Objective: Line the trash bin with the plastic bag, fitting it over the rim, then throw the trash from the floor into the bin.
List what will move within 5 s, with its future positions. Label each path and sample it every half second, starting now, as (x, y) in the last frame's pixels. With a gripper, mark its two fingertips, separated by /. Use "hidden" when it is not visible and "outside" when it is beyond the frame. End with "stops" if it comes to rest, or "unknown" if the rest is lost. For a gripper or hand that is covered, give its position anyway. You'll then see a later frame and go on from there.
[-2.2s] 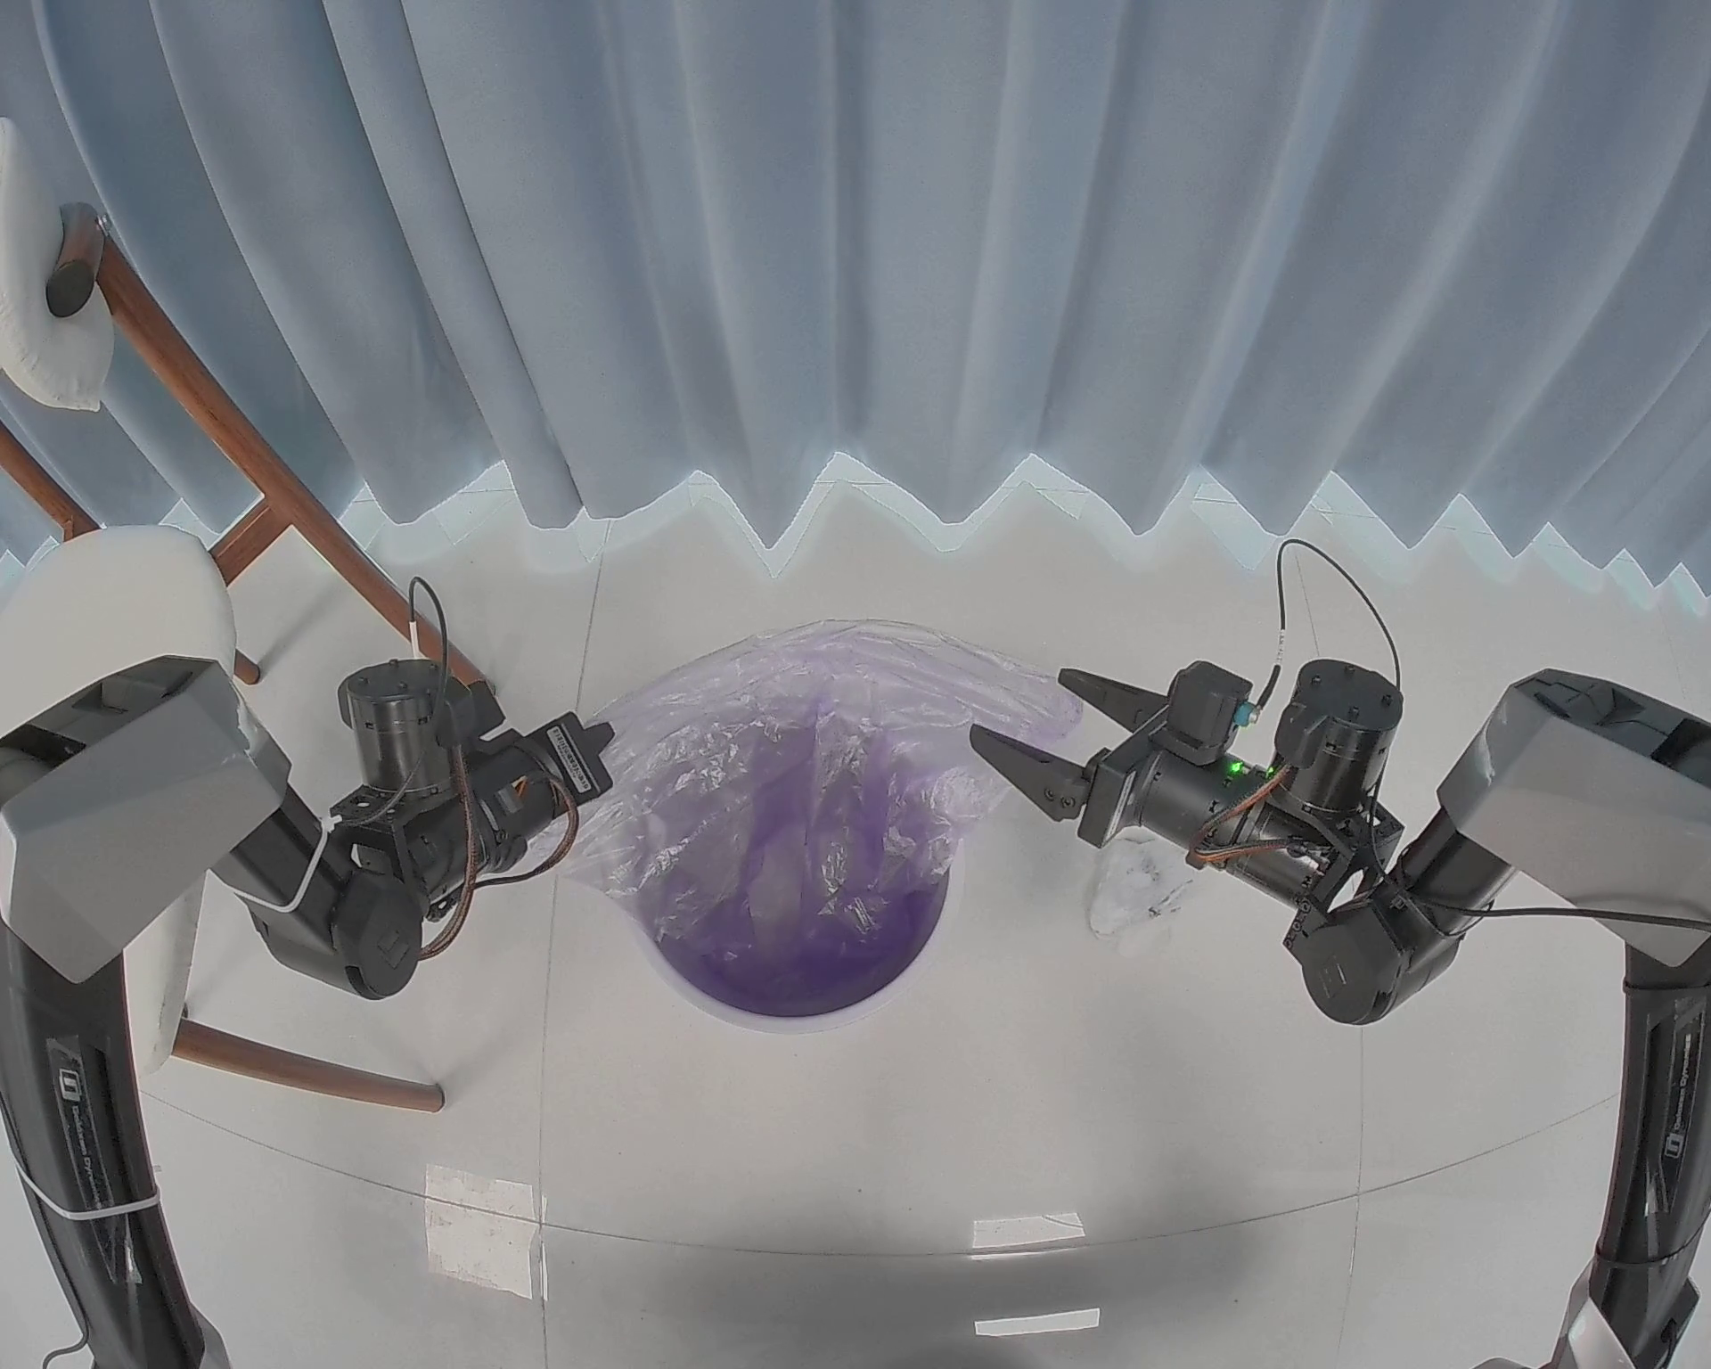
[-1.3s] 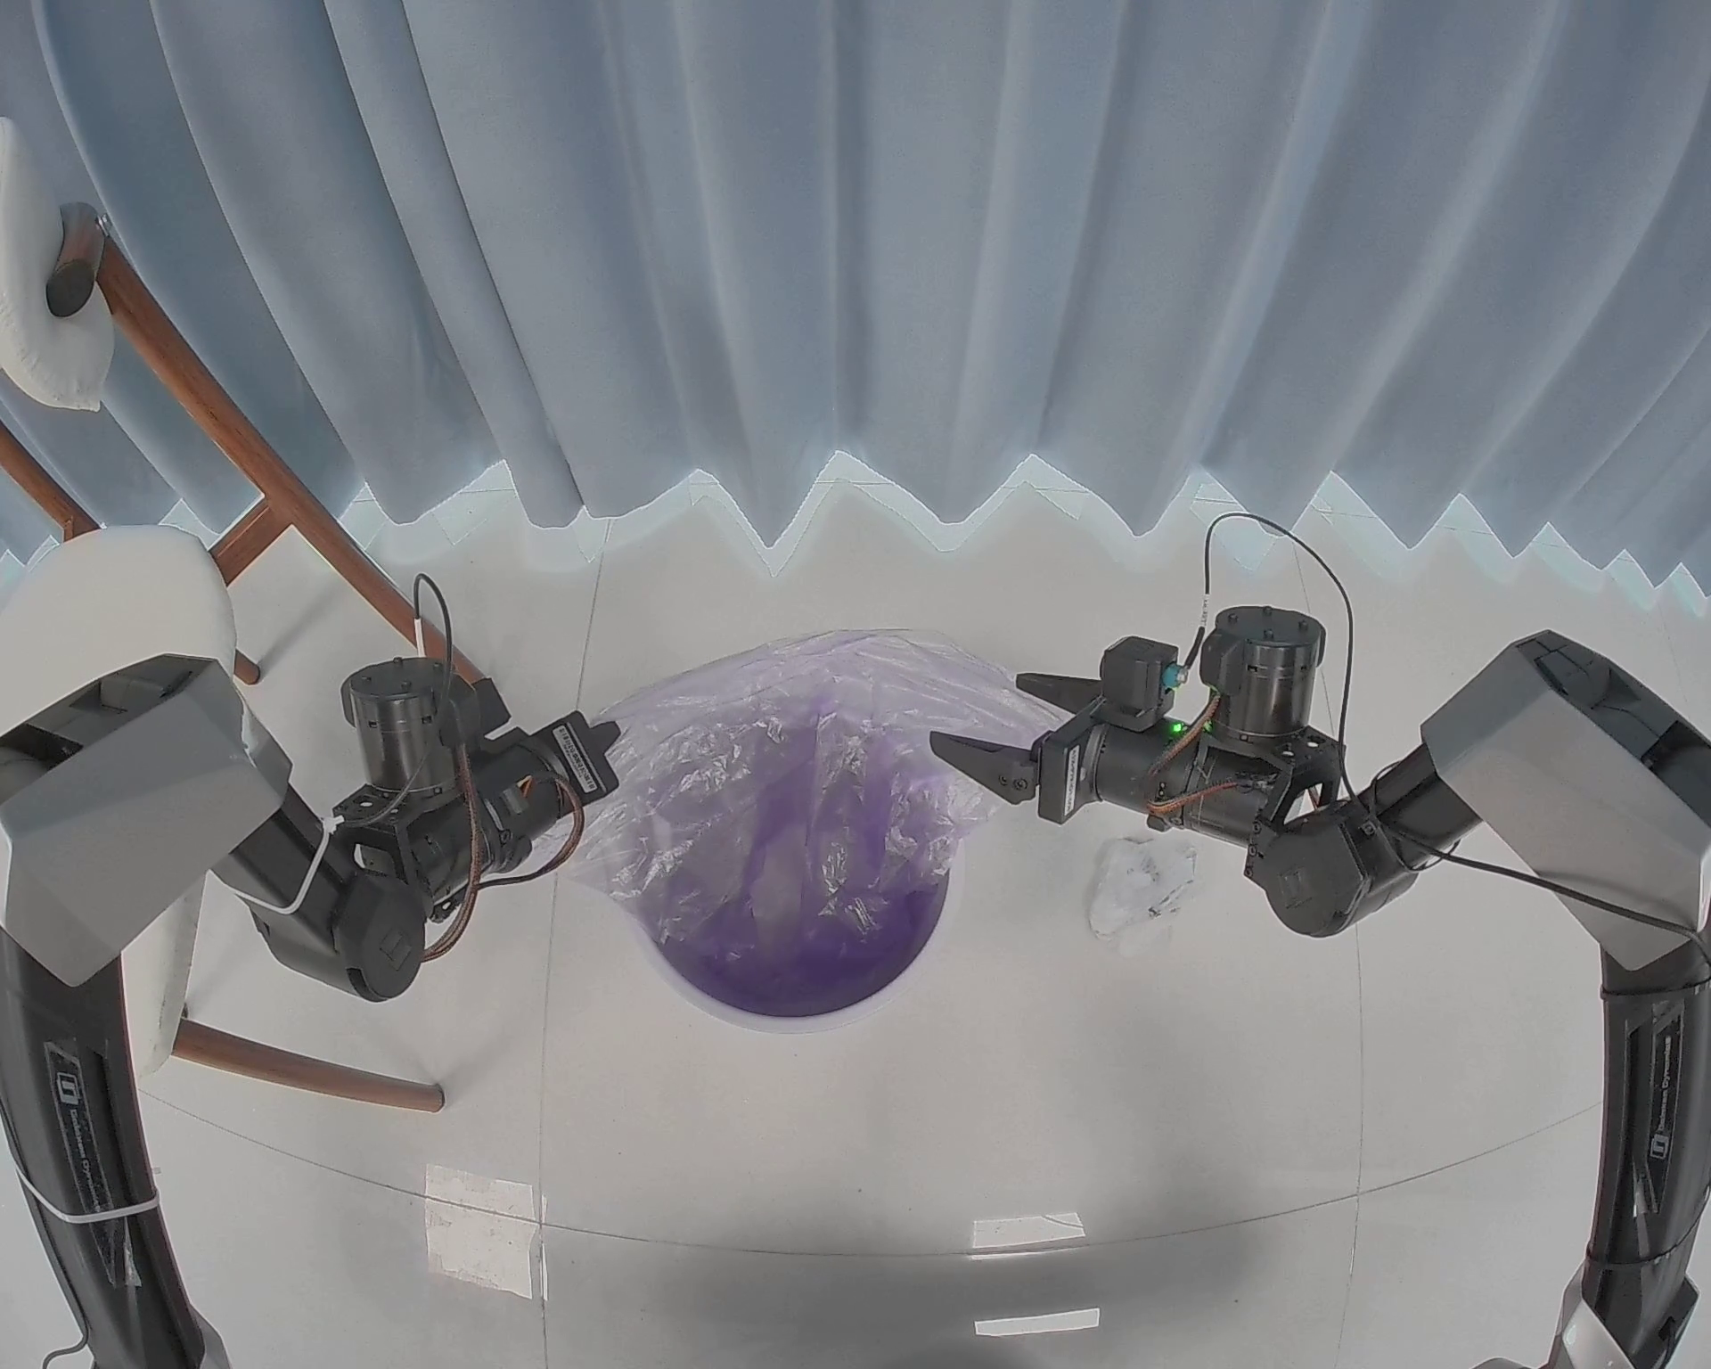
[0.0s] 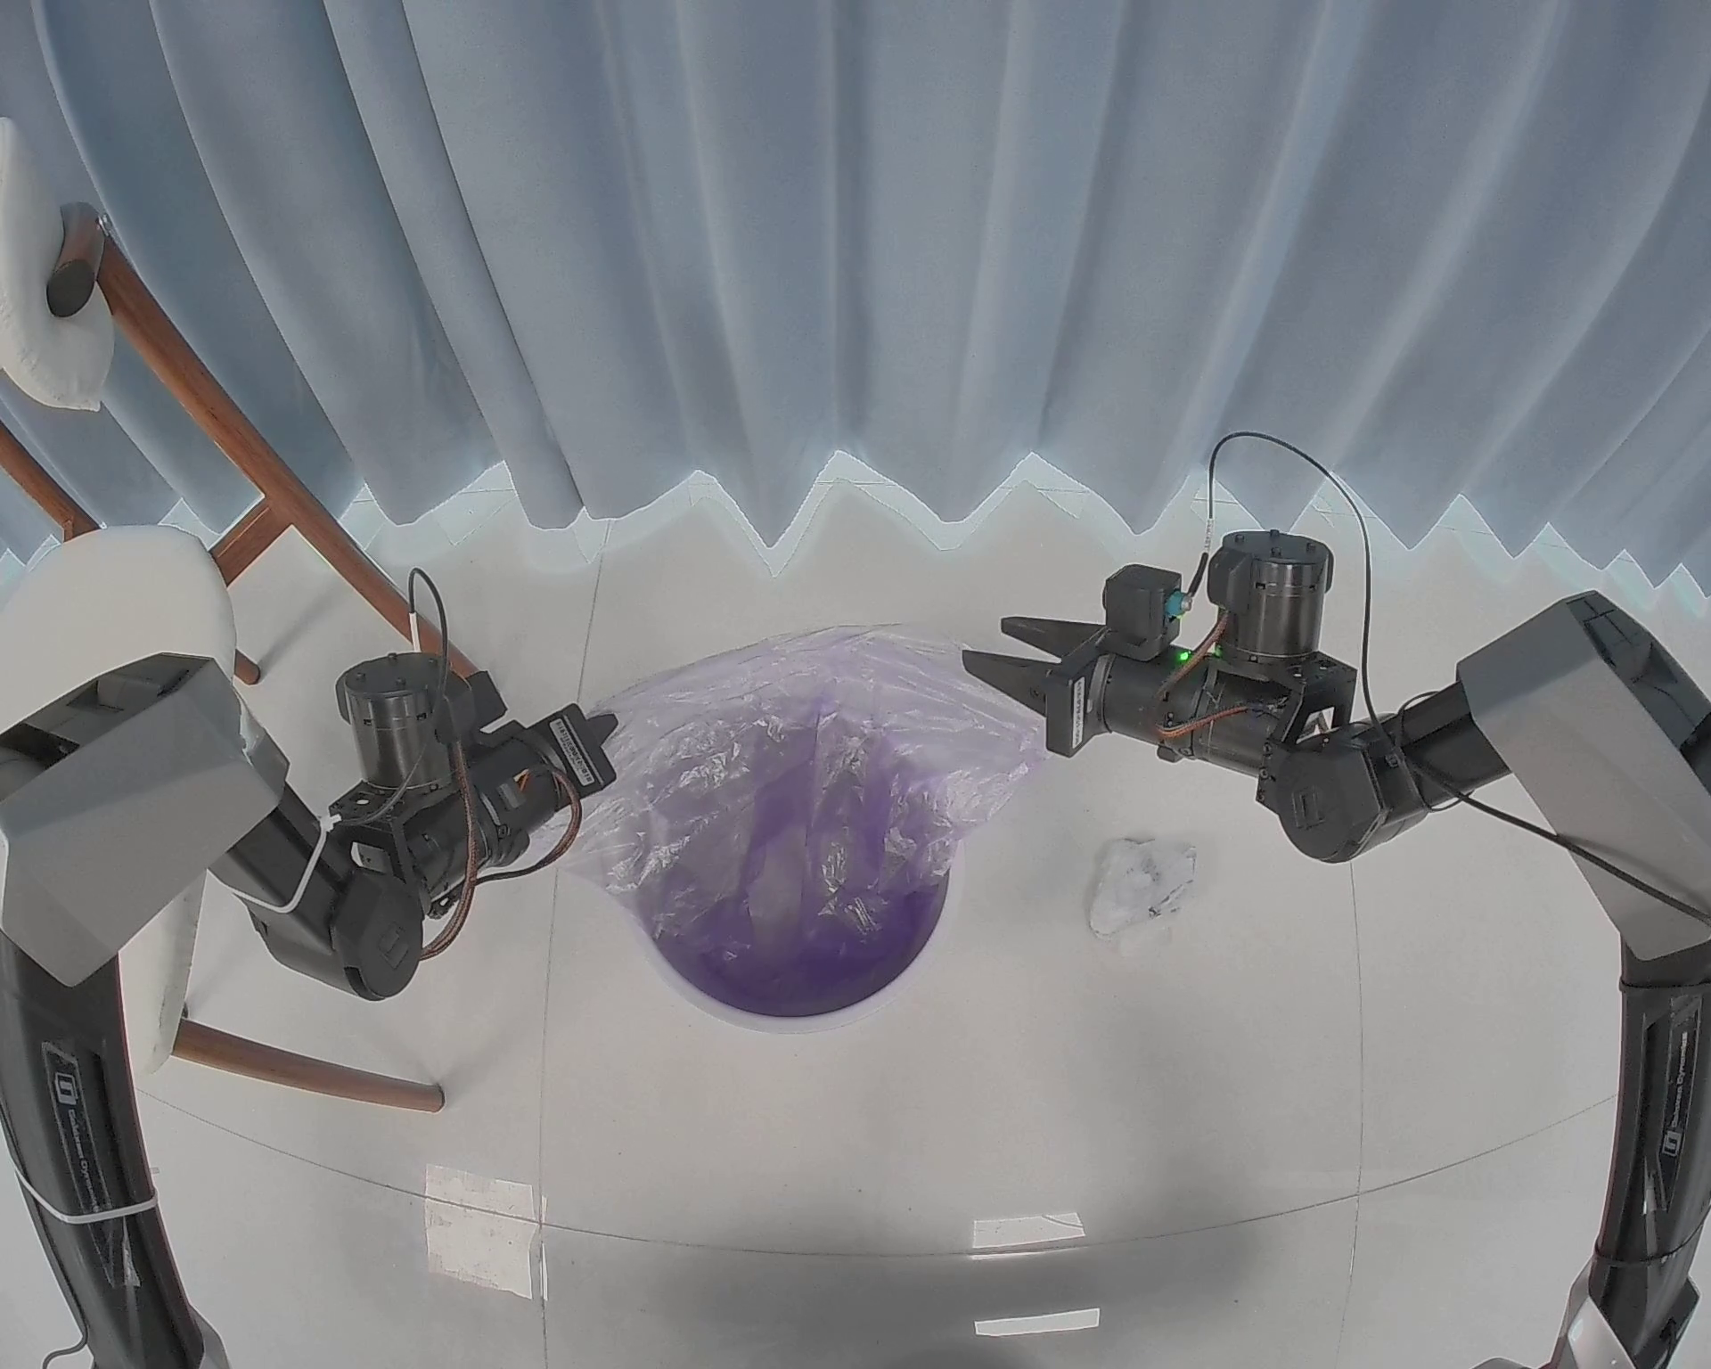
purple plastic bag: (802, 805) (799, 805) (799, 807) (799, 803) (797, 804) (769, 820) (749, 877) (733, 944) (735, 951) (742, 943) (749, 936)
robot's left gripper: (607, 723)/(612, 720) (610, 723)/(614, 721) (619, 730)/(624, 728) (613, 722)/(618, 720) (600, 715)/(605, 713) (582, 713)/(587, 711) (579, 711)/(583, 708) (556, 699)/(561, 697) (579, 708)/(584, 706) stops
robot's right gripper: (972, 665)/(1012, 638) (932, 724)/(1017, 663) (921, 743)/(1004, 683) (948, 727)/(954, 722) (935, 798)/(940, 793) (856, 981)/(860, 975) (782, 1151)/(786, 1144) (758, 1282)/(761, 1274) (772, 1291)/(784, 1272) outside/(741, 1261) (654, 1078)/(780, 948)

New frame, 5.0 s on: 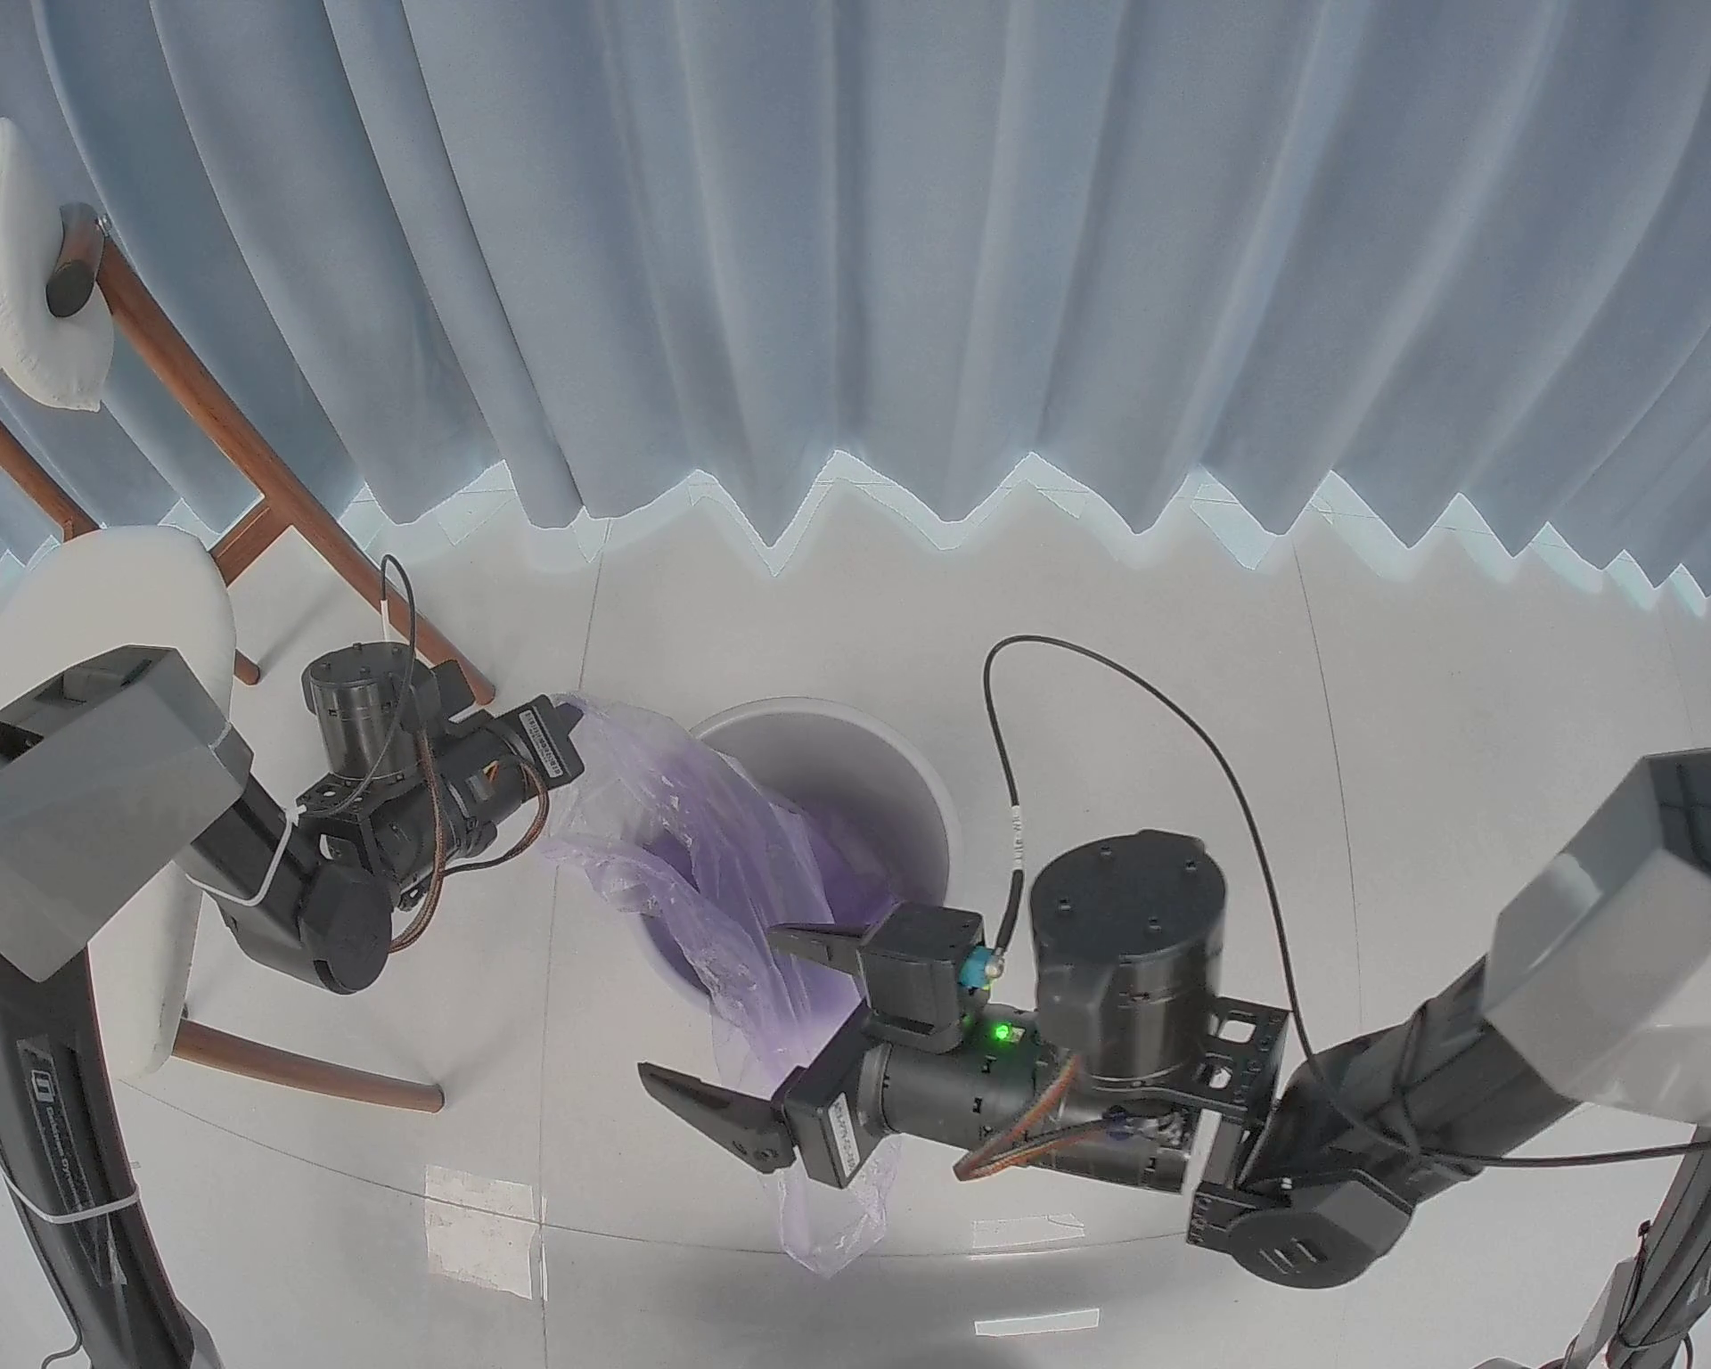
purple plastic bag: (749, 936) (762, 936) (771, 934) (775, 927) (801, 872) (818, 831) stops
robot's left gripper: (573, 711)/(577, 709) (578, 711)/(582, 709) (581, 713)/(586, 711) (579, 713)/(584, 711) (588, 714)/(592, 712) (597, 671)/(602, 669) (601, 699)/(606, 697) (599, 712)/(604, 710) (591, 722)/(602, 716) (547, 721)/(632, 673) (563, 680)/(647, 653)
robot's right gripper: (654, 1078)/(780, 948) (714, 952)/(836, 860) (759, 906)/(879, 825) (824, 871)/(848, 856) (906, 741)/(912, 738) (924, 671)/(930, 669) (956, 673)/(962, 672) (970, 674)/(976, 673) (950, 650)/(1031, 643) (974, 676)/(1071, 678) (1089, 639)/(1170, 654)

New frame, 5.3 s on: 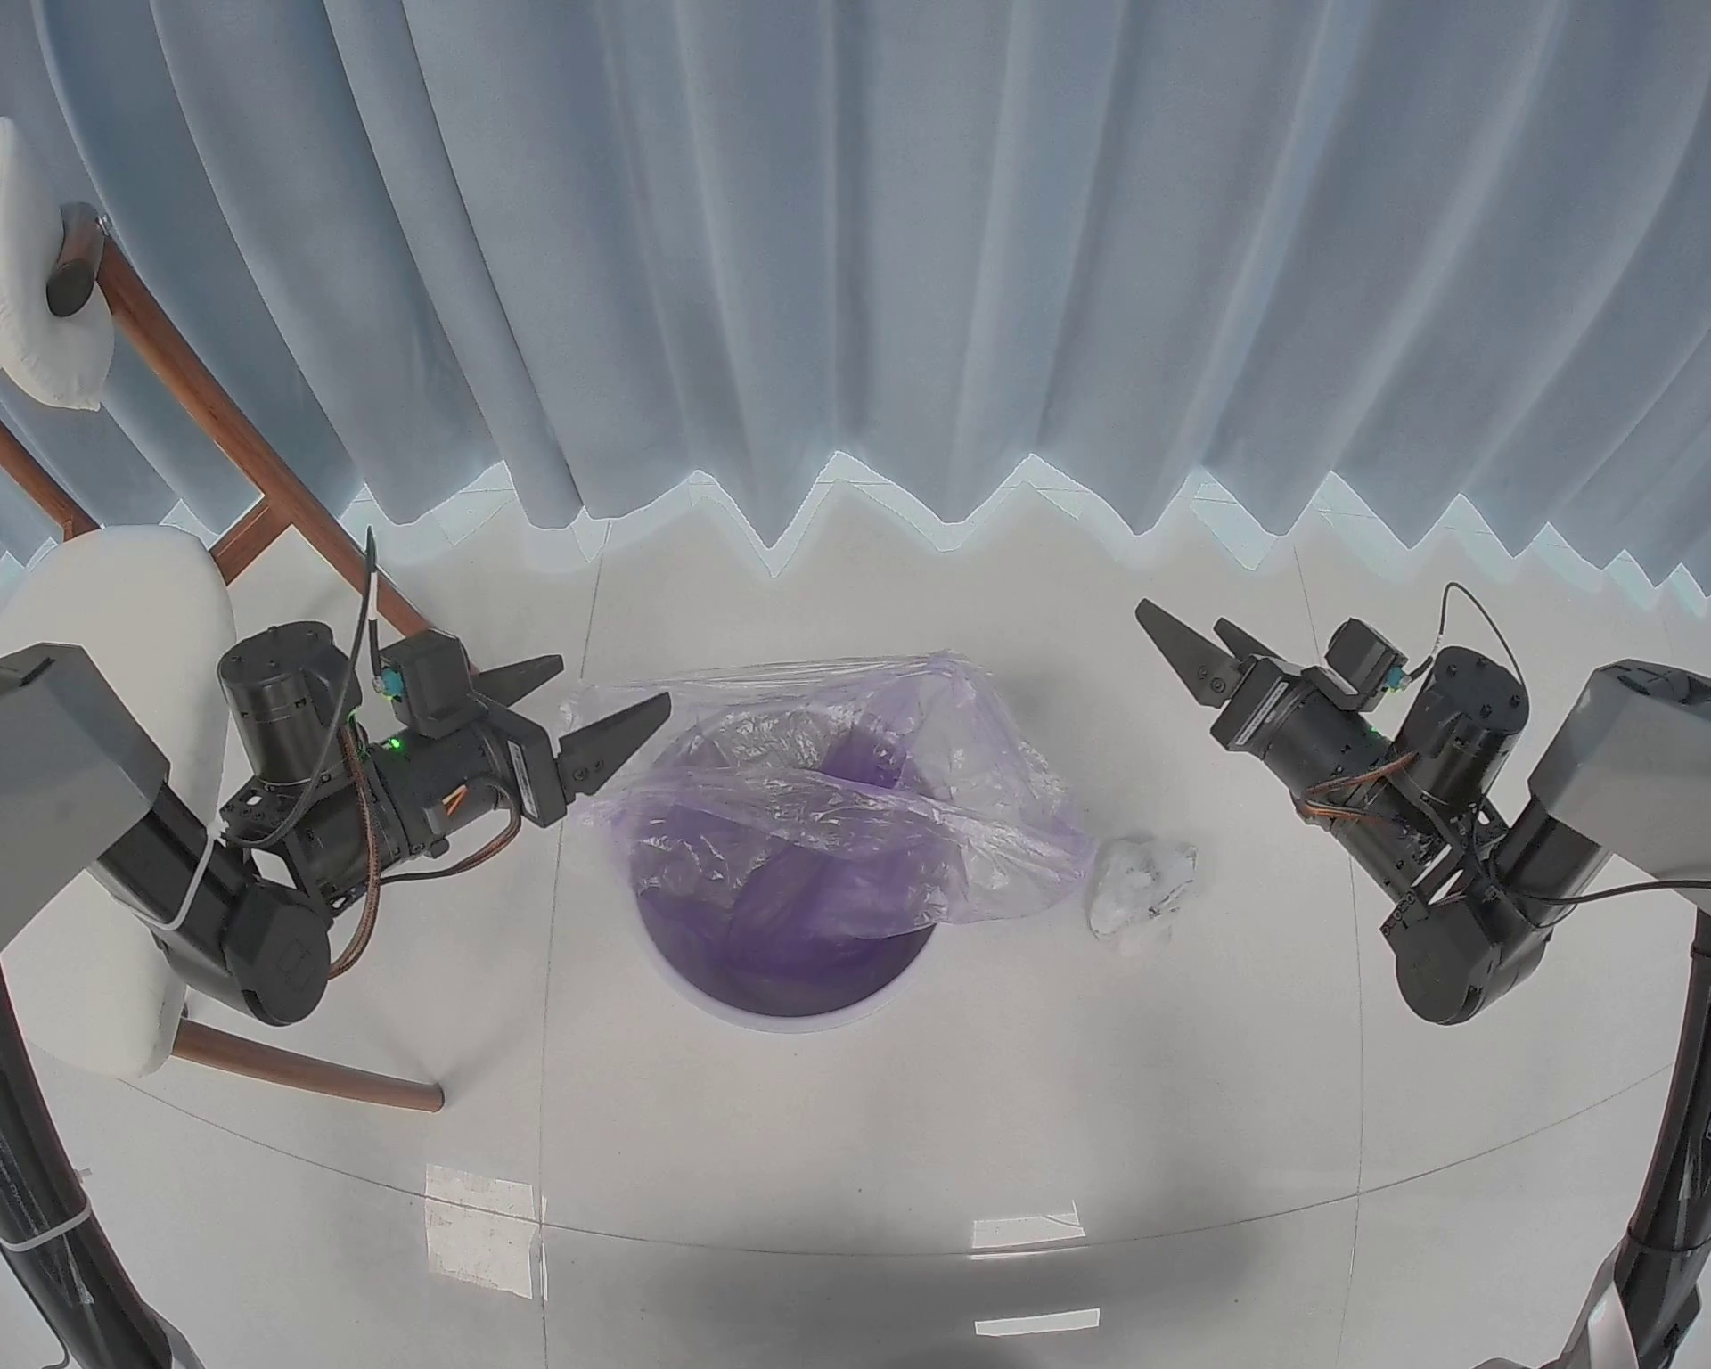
purple plastic bag: (821, 818) (821, 818) (821, 818) (819, 818) (805, 837) (783, 866) (781, 866) (781, 862) (779, 859) (788, 874) (800, 894)
robot's left gripper: (559, 663)/(661, 705) (641, 623)/(707, 756) (698, 681)/(745, 825) (733, 792)/(751, 853) (719, 984)/(721, 991) (671, 1109)/(672, 1117) (667, 1115)/(669, 1122) (655, 1095)/(657, 1102) (650, 1097)/(652, 1104) (653, 1100)/(655, 1107) (654, 1145)/(656, 1152)
robot's right gripper: (1149, 616)/(1222, 637) (1192, 571)/(1260, 598) (1183, 578)/(1252, 603) (1170, 605)/(1245, 622) (1161, 627)/(1237, 642) (1150, 642)/(1226, 657) (1040, 730)/(1122, 754) (994, 861)/(1106, 888) (883, 842)/(1014, 865) (905, 863)/(963, 872) (989, 928)/(996, 929)

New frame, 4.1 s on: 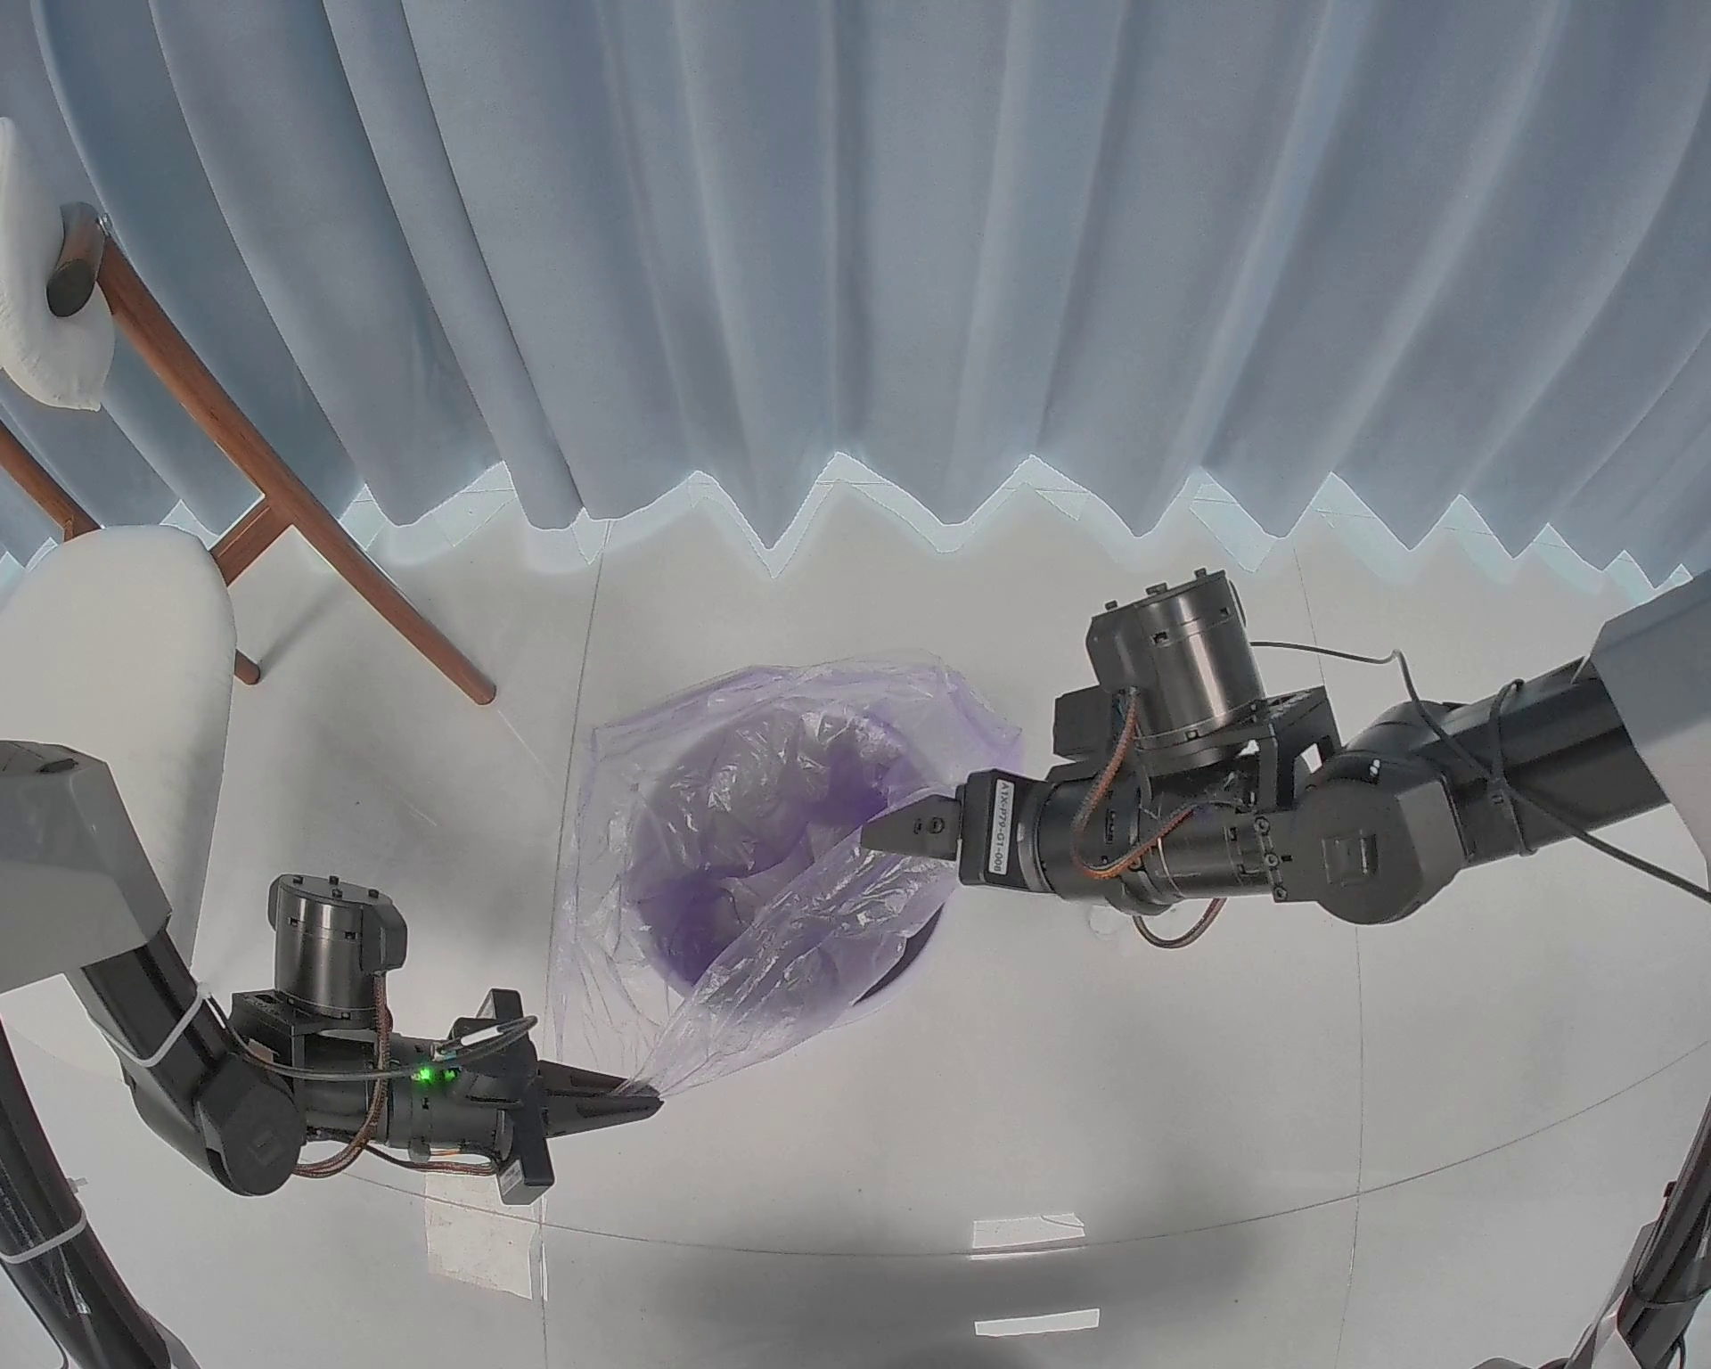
purple plastic bag: (778, 858) (790, 878) (803, 898) (806, 894) (810, 872) (795, 873) (777, 881) (763, 887) (765, 898) stops
robot's left gripper: (652, 1097)/(654, 1104) (651, 1107)/(653, 1115) (655, 1153)/(656, 1160) (640, 1102)/(643, 1108) (640, 1053)/(643, 1057) (621, 1050)/(660, 1103) (569, 1079)/(643, 1183) (553, 1046)/(637, 1153) (566, 1100)/(648, 1199) (600, 1024)/(676, 1132) (567, 998)/(646, 1116)
robot's right gripper: (874, 845)/(1006, 868) (940, 877)/(957, 879) (988, 946)/(995, 947) (993, 977)/(999, 978) (986, 956)/(992, 957) (949, 935)/(1007, 945) (957, 969)/(1062, 983) (891, 923)/(1001, 979) (780, 917)/(898, 982) (796, 962)/(917, 1021) (782, 942)/(903, 1001)

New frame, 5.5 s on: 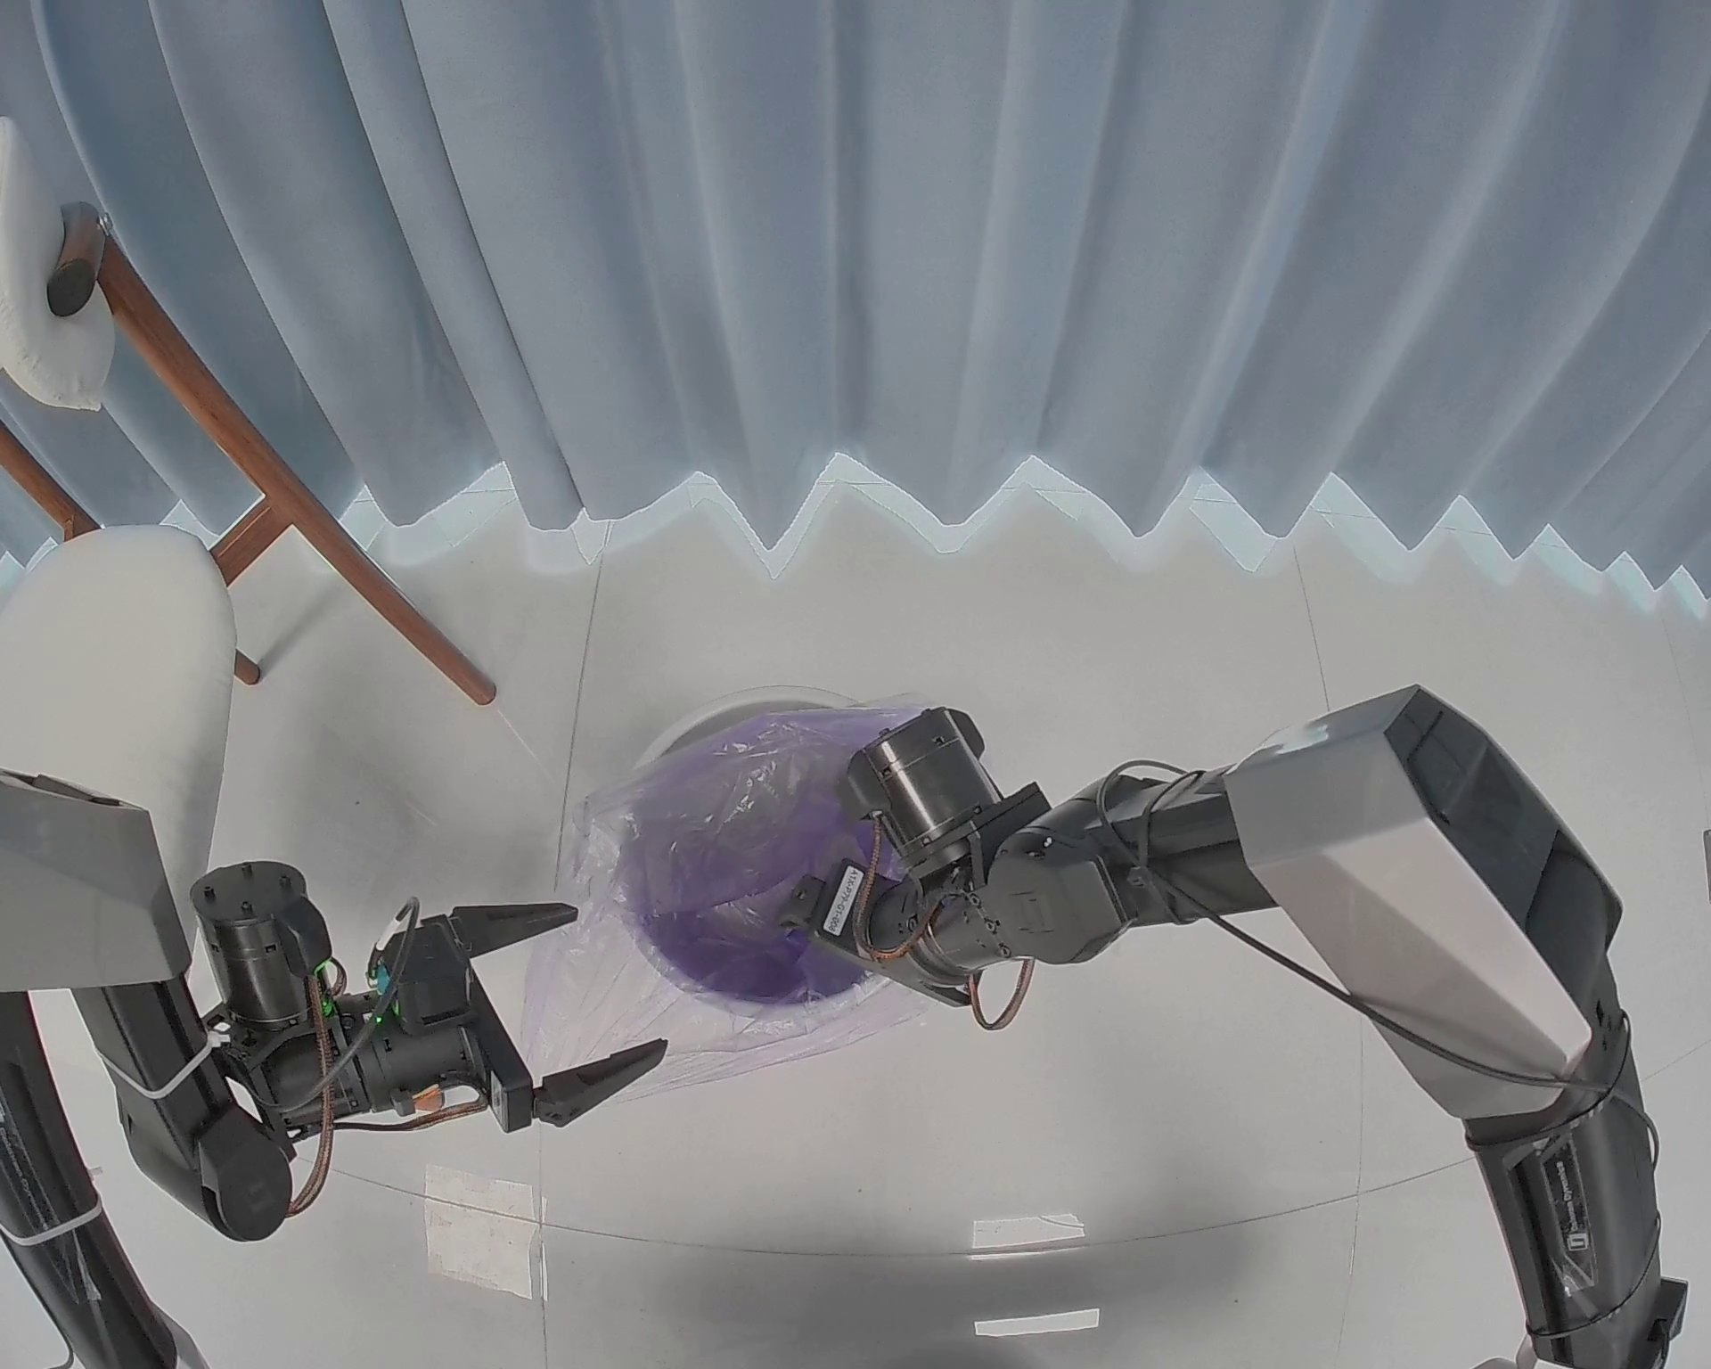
purple plastic bag: (754, 898) (789, 945) (818, 958) (827, 936) (822, 936) (820, 941) (818, 953) (817, 966) (820, 966) (827, 952) (820, 951)
white round trash bin: (781, 853) (807, 898) (833, 913) (845, 896) (838, 910) (829, 938) (821, 958) stops
robot's left gripper: (572, 919)/(657, 1047) (575, 903)/(661, 1035) (560, 853)/(657, 962) (582, 853)/(678, 923) (609, 897)/(622, 905) (609, 864)/(613, 866) (609, 830)/(613, 831) (610, 914)/(614, 916) (577, 933)/(598, 941) (484, 862)/(582, 903) (592, 884)/(701, 932)
robot's right gripper: (789, 926)/(909, 981) (893, 977)/(909, 981) (1003, 924)/(1021, 924) (1003, 906)/(1022, 907) (999, 912)/(1017, 912) (983, 953)/(1000, 950) (984, 991)/(1000, 986) (978, 965)/(995, 960) (979, 946)/(995, 942) (995, 944)/(1012, 940) (974, 962)/(991, 958)

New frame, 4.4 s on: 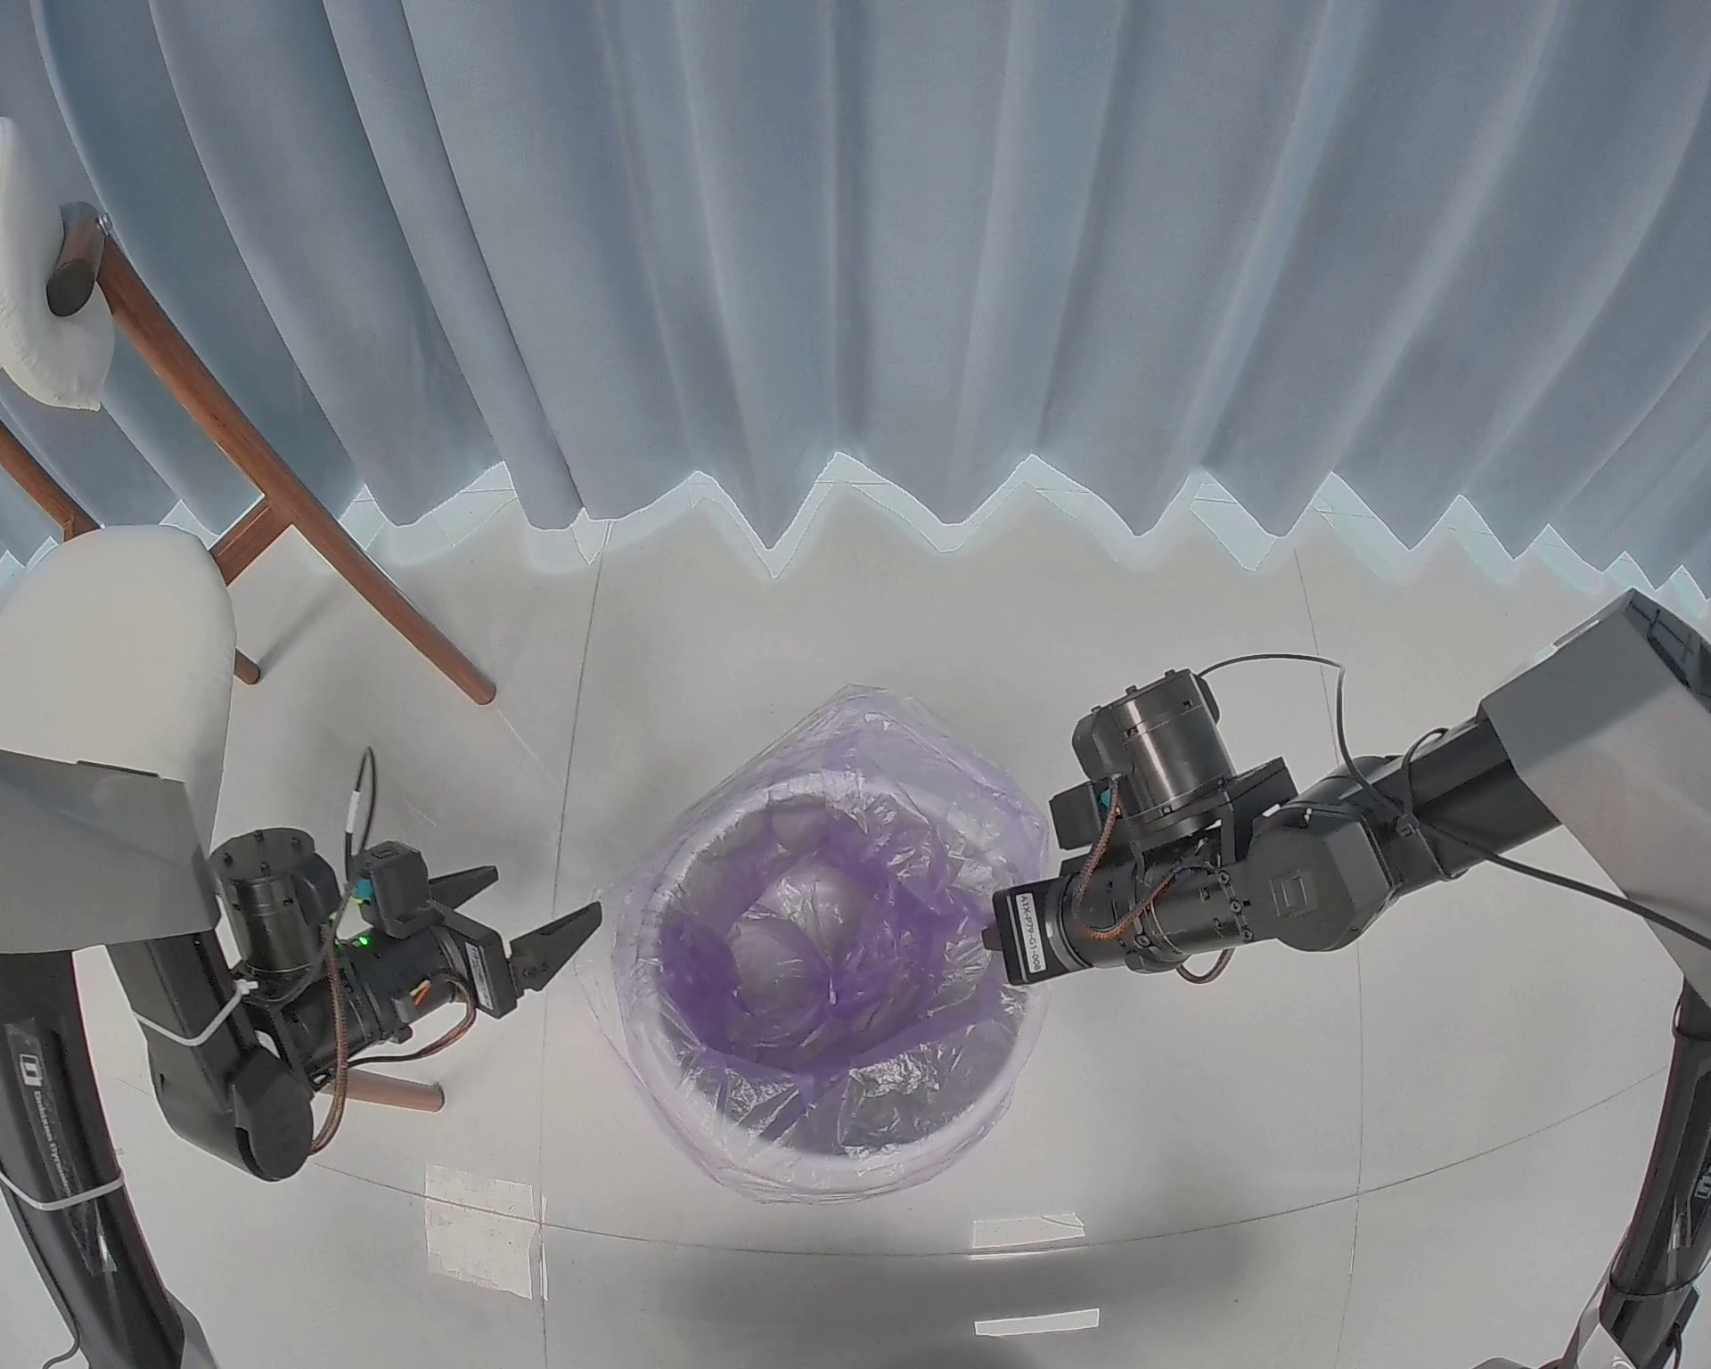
purple plastic bag: (829, 952) (822, 951) (814, 950) (802, 947) (781, 941) (789, 936) (751, 1000) (767, 1008) stops
white round trash bin: (829, 971) (821, 971) (812, 971) (800, 968) (781, 963) (778, 963) (741, 1029) (756, 1037) (761, 1046) (762, 1042) (763, 1018)
robot's left gripper: (495, 875)/(594, 914) (578, 885)/(683, 934) (621, 861)/(716, 908) (659, 865)/(674, 872) (656, 860)/(671, 867) (650, 846)/(664, 855) (623, 882)/(635, 894) (636, 883)/(649, 895) (642, 880)/(656, 892) (637, 895)/(650, 908) (618, 845)/(632, 858)
robot's right gripper: (993, 942)/(1010, 938) (979, 958)/(996, 954) (965, 961)/(982, 958) (959, 929)/(979, 925) (928, 963)/(1060, 931) (1015, 825)/(1114, 824) (986, 807)/(1073, 808) (896, 836)/(985, 831) (913, 858)/(918, 858) (940, 821)/(945, 821) (931, 834)/(937, 834)

